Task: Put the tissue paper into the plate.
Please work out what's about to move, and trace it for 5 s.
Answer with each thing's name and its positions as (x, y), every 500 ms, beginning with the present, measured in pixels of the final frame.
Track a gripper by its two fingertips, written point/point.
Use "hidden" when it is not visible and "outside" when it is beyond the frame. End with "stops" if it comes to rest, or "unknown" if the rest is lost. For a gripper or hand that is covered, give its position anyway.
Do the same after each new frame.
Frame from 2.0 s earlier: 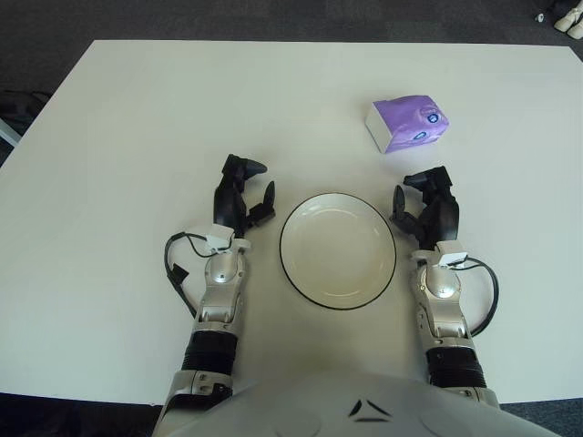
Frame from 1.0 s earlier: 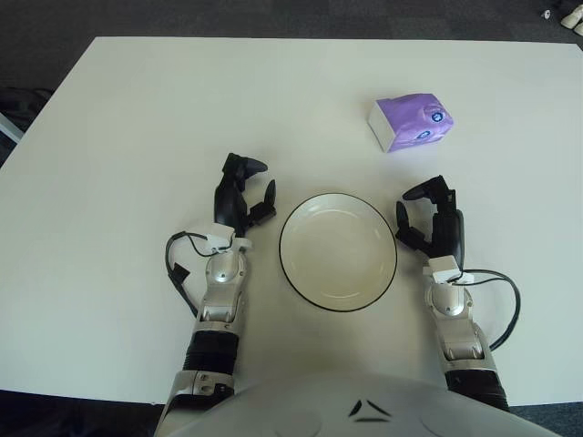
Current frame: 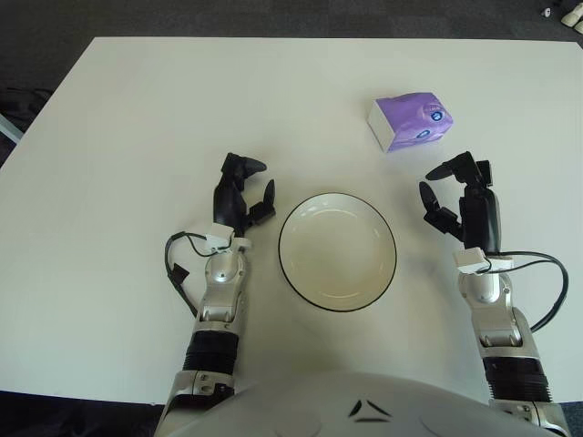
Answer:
right gripper: (422, 182)/(425, 178) (428, 173)/(445, 138) (434, 164)/(465, 98) (435, 157)/(472, 73) (431, 153)/(460, 68) (426, 150)/(448, 64) (421, 149)/(435, 65) (414, 149)/(421, 70) (408, 149)/(408, 75) (402, 150)/(398, 80) (399, 153)/(392, 87)

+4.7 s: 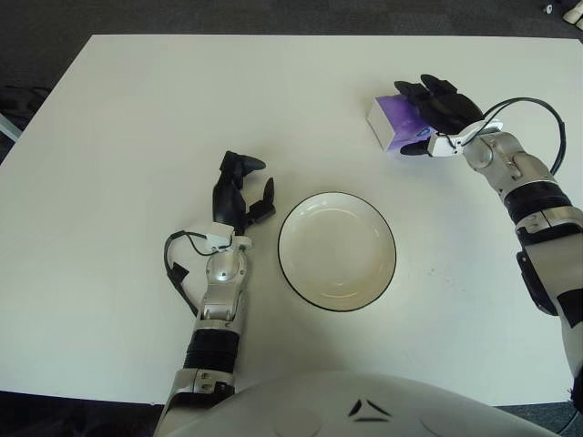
purple tissue pack: (410, 121) (410, 121) (409, 121) (409, 122) (408, 122) (408, 125) (408, 127) (409, 128) (409, 131) (402, 137) (393, 142)
right gripper: (400, 151)/(394, 83) (399, 154)/(391, 90) (397, 155)/(389, 94) (395, 155)/(388, 96) (393, 155)/(387, 97) (393, 155)/(389, 104) (392, 155)/(391, 109) (391, 155)/(394, 110) (390, 154)/(396, 112) (388, 159)/(389, 120) (384, 165)/(379, 125)

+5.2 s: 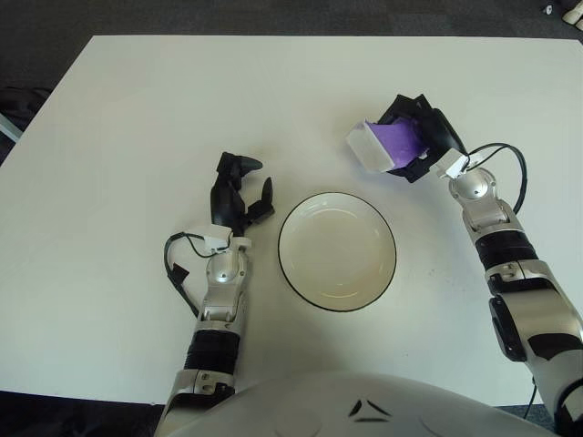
purple tissue pack: (389, 144) (384, 152) (376, 166) (367, 195) (368, 234) (369, 251) (366, 252) (353, 243) (329, 234) (324, 233) (324, 232)
left gripper: (270, 178)/(262, 165) (269, 178)/(263, 165) (269, 178)/(264, 165) (271, 178)/(264, 166) (271, 178)/(264, 166) (271, 178)/(265, 166) (271, 178)/(264, 166) (272, 176)/(265, 164) (273, 168)/(266, 157) (273, 163)/(268, 152) (273, 161)/(268, 150)
right gripper: (383, 168)/(375, 127) (387, 180)/(371, 135) (391, 196)/(365, 152) (394, 220)/(359, 187) (400, 249)/(355, 230) (401, 263)/(351, 252) (396, 267)/(346, 257) (381, 263)/(331, 243) (359, 262)/(302, 212) (351, 255)/(292, 181) (356, 249)/(294, 178)

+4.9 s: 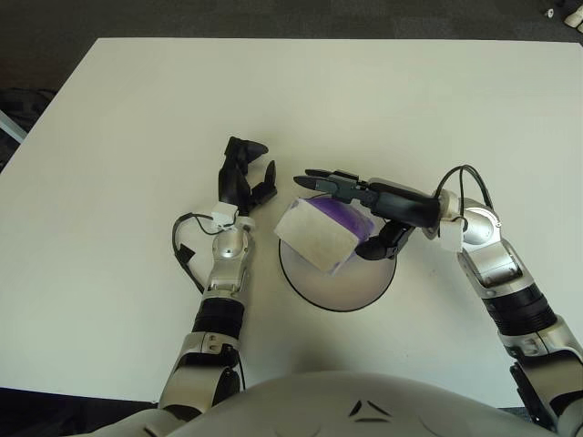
purple tissue pack: (324, 233) (324, 229) (326, 235) (324, 253) (322, 261) stops
left gripper: (273, 161)/(268, 150) (273, 161)/(266, 148) (273, 161)/(267, 148) (274, 163)/(268, 151) (275, 170)/(269, 158) stops
right gripper: (356, 250)/(293, 178) (357, 241)/(297, 174) (367, 221)/(310, 152) (392, 194)/(338, 119) (433, 176)/(383, 88) (474, 159)/(437, 65) (476, 149)/(439, 76) (467, 149)/(438, 92) (457, 150)/(435, 106) (445, 155)/(428, 121) (434, 162)/(420, 136)

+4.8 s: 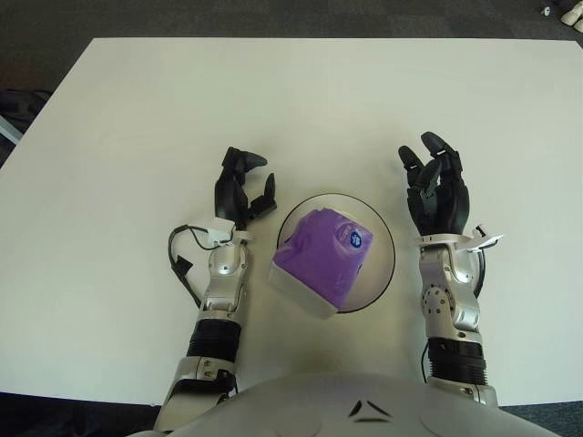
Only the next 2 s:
right gripper: (437, 160)/(423, 134) (428, 163)/(417, 140) (420, 167)/(411, 146) (414, 168)/(406, 152) (413, 166)/(402, 157)

